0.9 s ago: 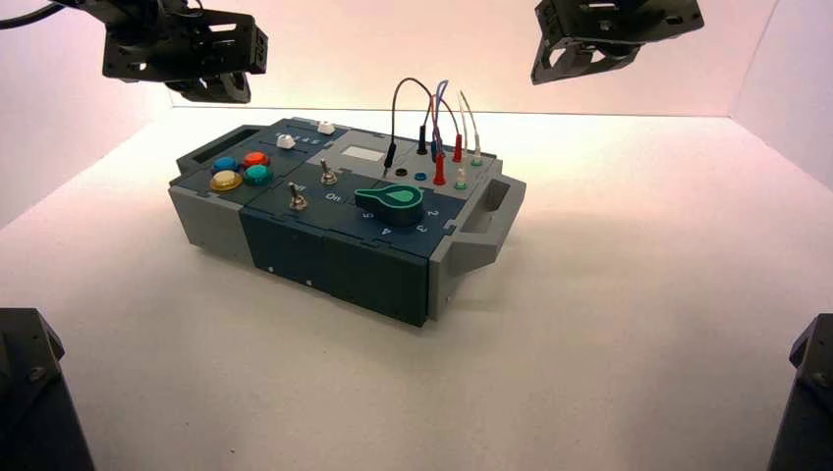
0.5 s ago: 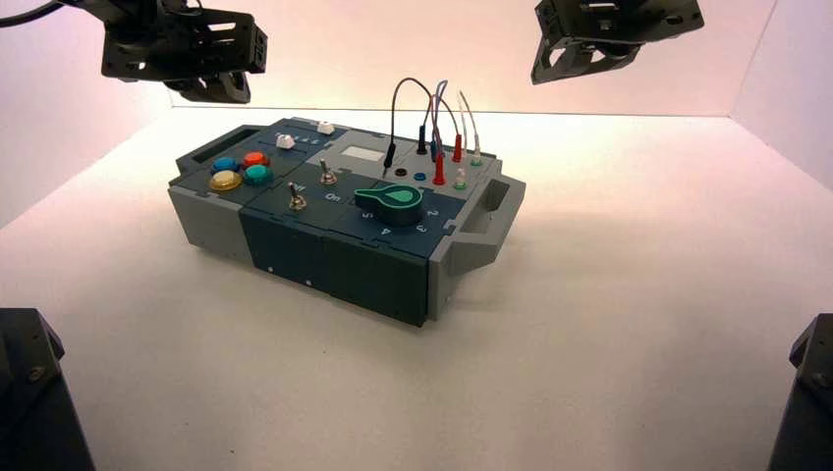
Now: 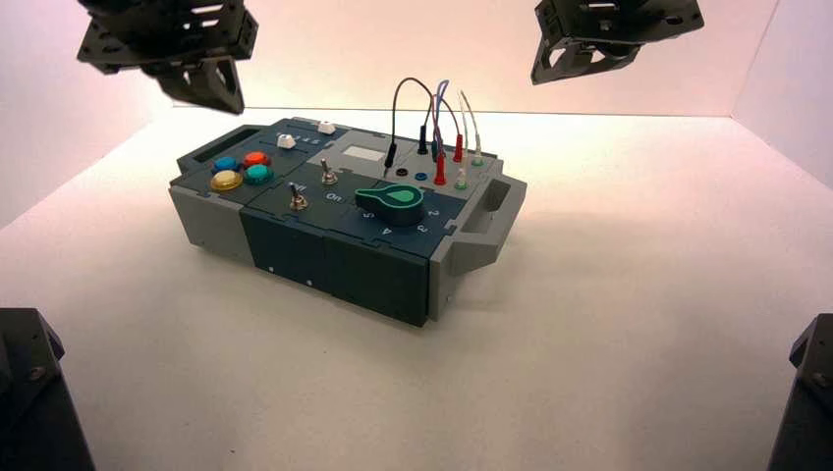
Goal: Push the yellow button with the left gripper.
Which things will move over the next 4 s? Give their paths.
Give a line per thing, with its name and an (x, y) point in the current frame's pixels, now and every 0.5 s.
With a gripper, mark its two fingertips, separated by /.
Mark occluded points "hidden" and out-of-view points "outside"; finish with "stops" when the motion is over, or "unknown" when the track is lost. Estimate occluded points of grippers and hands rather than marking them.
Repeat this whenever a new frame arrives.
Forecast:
left gripper: (237, 115)/(243, 111) (219, 133)/(225, 129) (207, 154)/(213, 150) (213, 177)/(220, 174) (218, 176)/(225, 172) (214, 155)/(221, 151) (206, 98)/(213, 95) (195, 57)/(201, 55) (186, 53)/(193, 51)

